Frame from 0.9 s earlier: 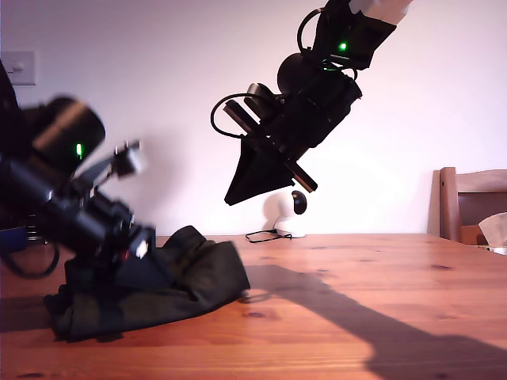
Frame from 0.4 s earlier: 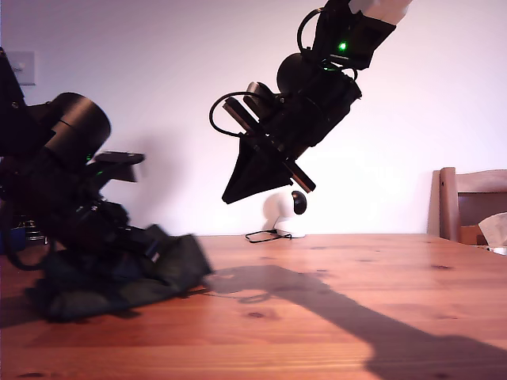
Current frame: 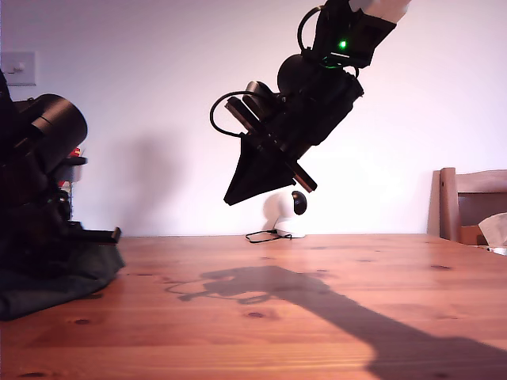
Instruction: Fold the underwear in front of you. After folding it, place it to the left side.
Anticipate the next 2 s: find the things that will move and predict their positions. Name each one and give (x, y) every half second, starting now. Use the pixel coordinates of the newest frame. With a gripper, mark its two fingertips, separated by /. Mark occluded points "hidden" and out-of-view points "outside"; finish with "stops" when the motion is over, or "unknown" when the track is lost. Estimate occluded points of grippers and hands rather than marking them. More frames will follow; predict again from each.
left gripper: (52, 269)/(63, 267) (67, 249)/(79, 245) (151, 168)/(154, 162) (140, 104)/(143, 99) (119, 50)/(120, 40)
right gripper: (231, 205)/(224, 200) (239, 191)/(234, 186) (256, 153)/(251, 148) (273, 130)/(269, 125) (324, 55)/(320, 51)

